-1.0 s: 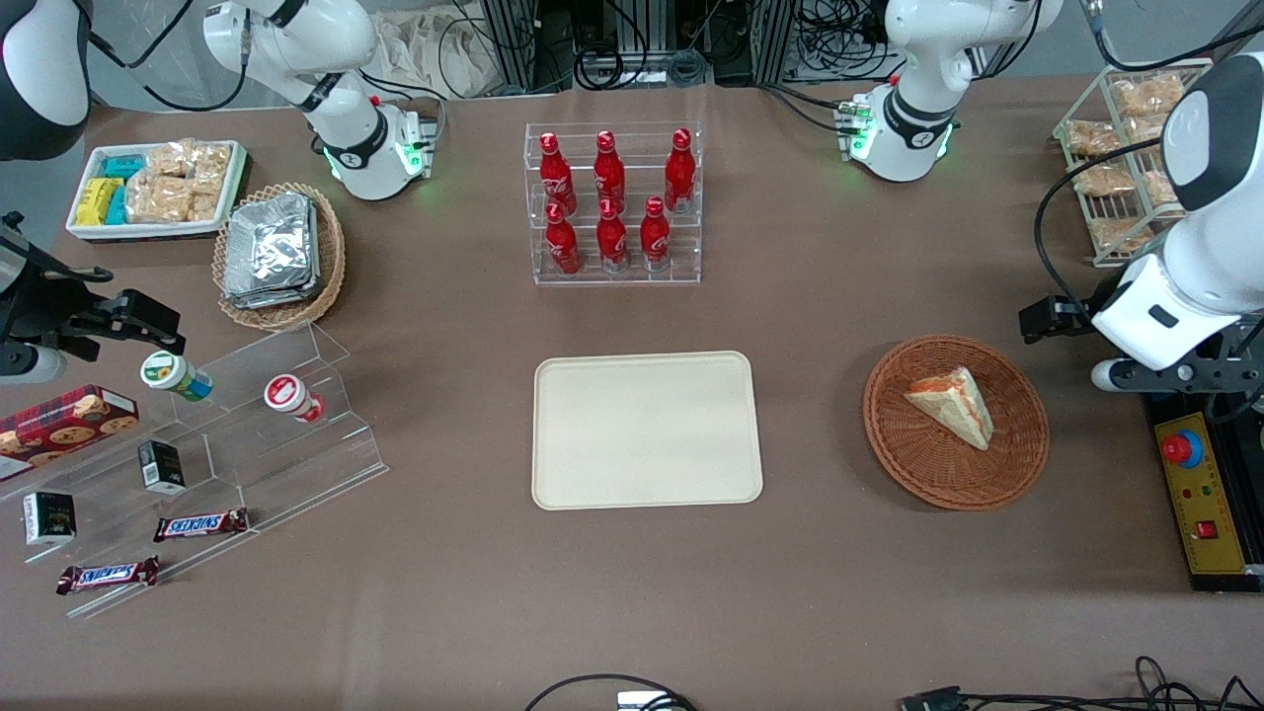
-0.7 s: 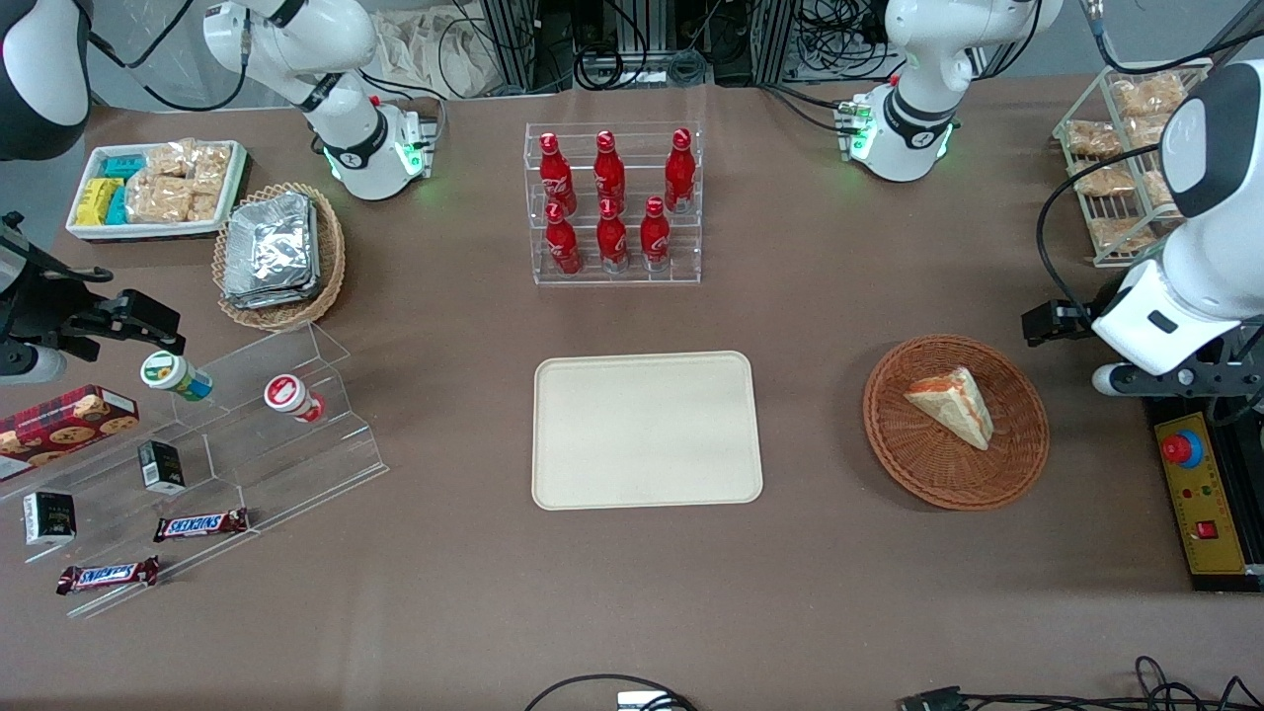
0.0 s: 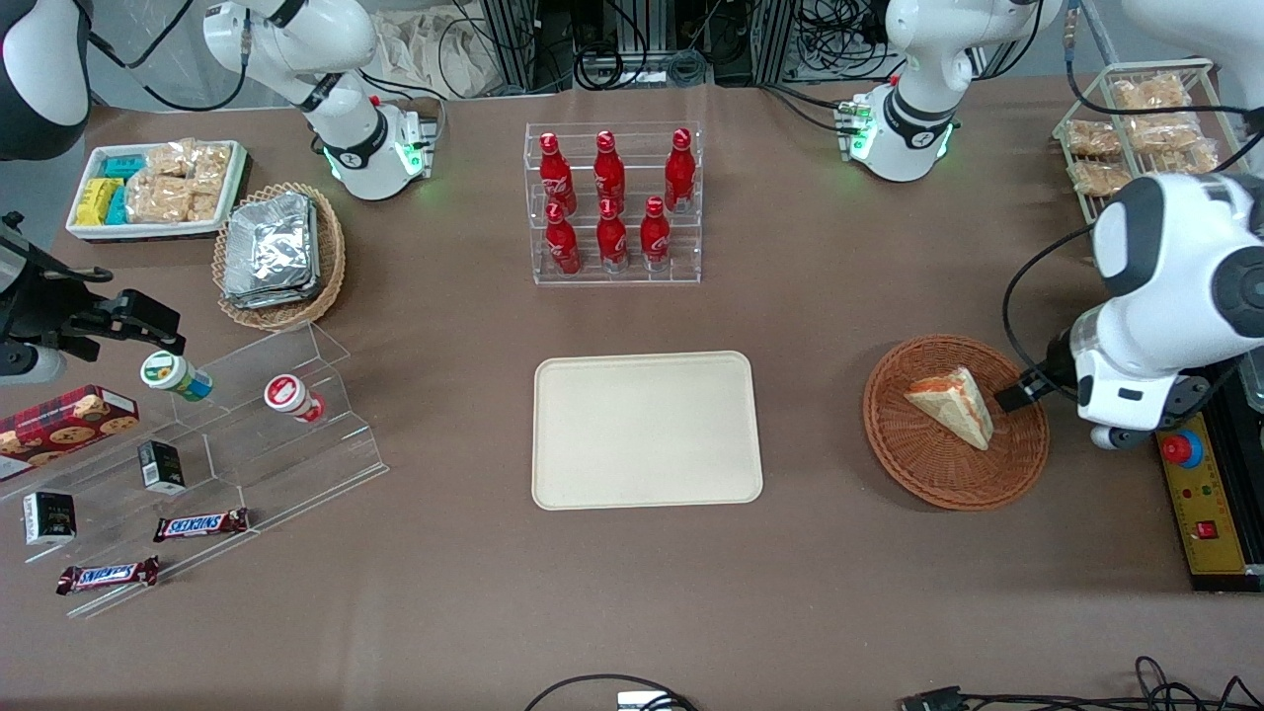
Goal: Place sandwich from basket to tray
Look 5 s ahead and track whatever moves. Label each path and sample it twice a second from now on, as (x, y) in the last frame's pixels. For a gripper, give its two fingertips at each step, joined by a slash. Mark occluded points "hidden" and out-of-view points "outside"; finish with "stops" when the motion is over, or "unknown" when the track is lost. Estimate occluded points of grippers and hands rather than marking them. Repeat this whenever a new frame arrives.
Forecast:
triangular wrapped sandwich: (954, 405) (954, 405) (954, 405) (954, 405) (929, 401) (893, 395) hidden hidden (723, 440) stops
gripper: (1003, 397)/(1054, 363) (980, 420)/(1008, 378) (956, 428)/(980, 385) (940, 428)/(954, 402) (954, 404)/(967, 389) (819, 390)/(832, 387) (731, 407)/(742, 407) (718, 432)/(738, 431) (727, 442)/(782, 434) (820, 403)/(881, 388) (915, 370)/(980, 353)

